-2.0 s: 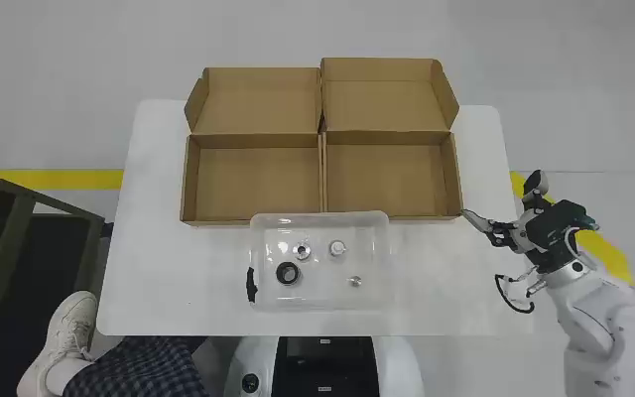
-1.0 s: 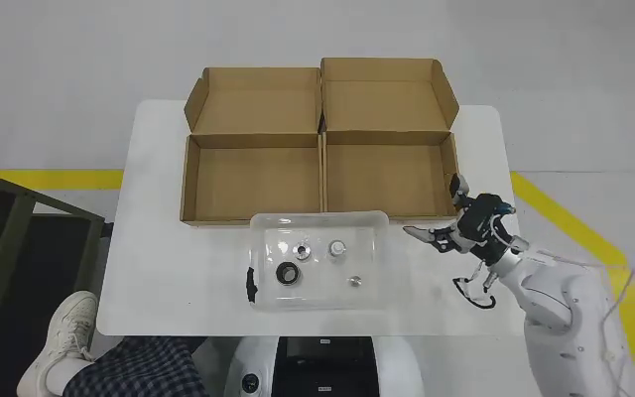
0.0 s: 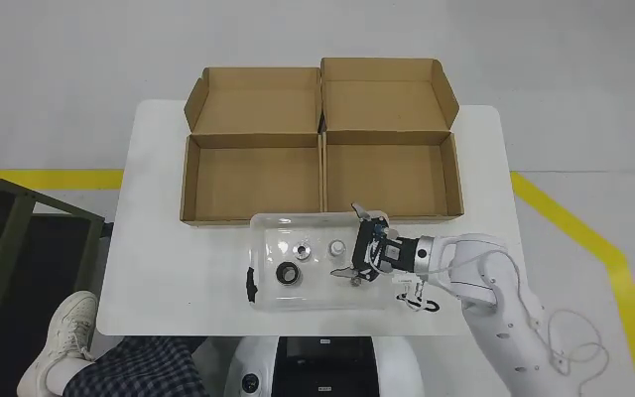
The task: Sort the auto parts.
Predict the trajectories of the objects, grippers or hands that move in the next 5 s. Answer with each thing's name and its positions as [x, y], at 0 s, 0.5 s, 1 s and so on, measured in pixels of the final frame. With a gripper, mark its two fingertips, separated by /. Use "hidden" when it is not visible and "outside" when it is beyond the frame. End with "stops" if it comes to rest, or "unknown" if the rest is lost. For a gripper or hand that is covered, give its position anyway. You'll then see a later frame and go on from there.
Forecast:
white spray bottle: [337, 249] [337, 249] [337, 249] [337, 249] [336, 247] [330, 236] [330, 223] [344, 192] [360, 178] [352, 183] [347, 172]
robot's right gripper: [332, 278]/[349, 210] [328, 281]/[343, 215] [328, 275]/[339, 225] [328, 266]/[334, 235] [328, 259]/[331, 242] [319, 252]/[323, 232] [322, 238]/[327, 212] [339, 208]/[343, 179] [354, 194]/[360, 165] [345, 196]/[351, 171] [339, 178]/[347, 162]

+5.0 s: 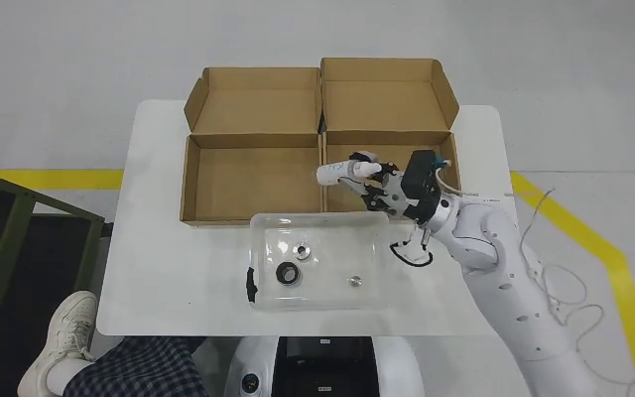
white spray bottle: [347, 172] [358, 162] [354, 168] [349, 175] stops
robot's right gripper: [339, 178]/[347, 162] [350, 165]/[360, 153] [344, 173]/[353, 162] [334, 183]/[351, 162] [334, 185]/[366, 144] [334, 206]/[364, 151] [332, 258]/[352, 193] [351, 278]/[364, 214] [359, 284]/[363, 227] [359, 291]/[358, 236] [359, 297]/[357, 243]

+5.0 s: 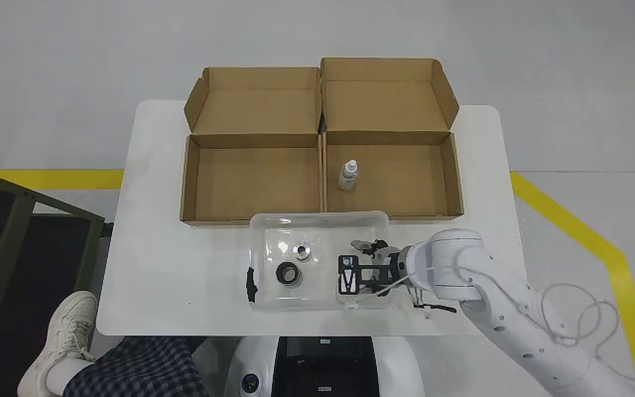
small vial with silver cap: hidden hidden hidden hidden hidden hidden [330, 229] [340, 204] [364, 194] [360, 198] [355, 196]
robot's right gripper: [359, 297]/[357, 243] [358, 292]/[356, 255] [358, 294]/[355, 264] [355, 288]/[354, 274] [352, 287]/[350, 275] [341, 264]/[341, 251] [329, 239]/[331, 224] [339, 217]/[344, 199] [362, 205]/[367, 186] [359, 209]/[364, 190] [351, 208]/[355, 191]

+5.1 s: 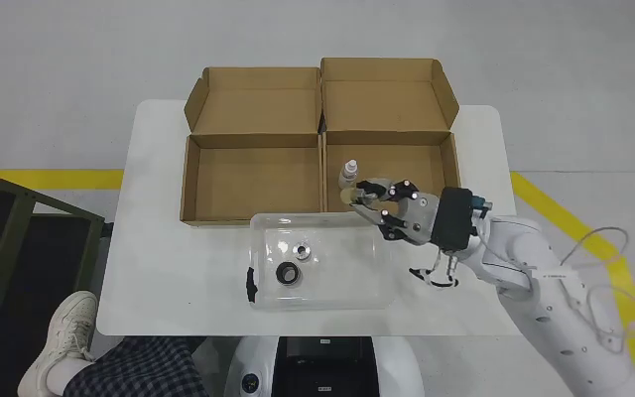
small vial with silver cap: [354, 196] [386, 174] [381, 174] [375, 175] [371, 176] stops
robot's right gripper: [351, 204]/[356, 188] [376, 178]/[382, 167] [375, 174]/[381, 165] [366, 177]/[371, 169] [363, 179]/[369, 172] [359, 185]/[371, 169] [364, 173]/[379, 152] [356, 200]/[370, 168] [318, 259]/[323, 221] [305, 268]/[308, 233] [306, 267]/[309, 235]

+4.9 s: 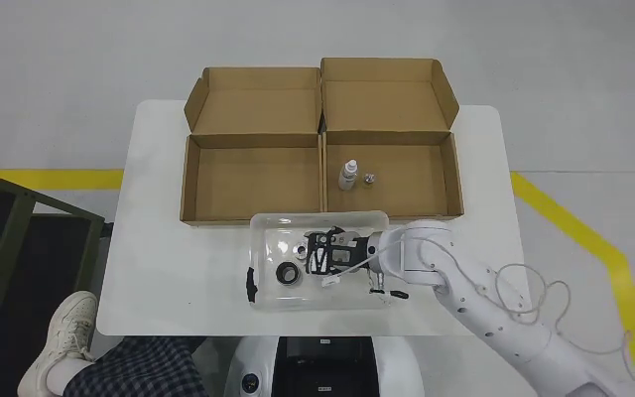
silver metal cylinder: [302, 251] [302, 251] hidden hidden hidden [295, 227] [308, 206] [320, 188] [328, 183] hidden hidden
robot's right gripper: [306, 269]/[308, 237] [308, 264]/[311, 234] [299, 266]/[301, 235] [296, 262]/[298, 236] [294, 254]/[295, 238] [290, 237]/[292, 219] [291, 223]/[296, 200] [315, 198]/[323, 175] [323, 192]/[332, 169] [310, 193]/[317, 171] [292, 187]/[298, 169]

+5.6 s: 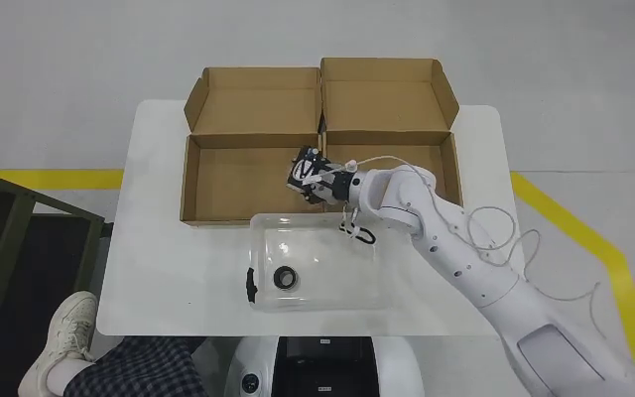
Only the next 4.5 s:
robot's right gripper: [288, 184]/[294, 170] [292, 182]/[298, 169] [291, 185]/[297, 171] [289, 190]/[298, 169] [280, 190]/[289, 164] [278, 245]/[283, 214] [281, 284]/[281, 251] [283, 289]/[282, 255] [283, 296]/[281, 260] [284, 299]/[282, 258]

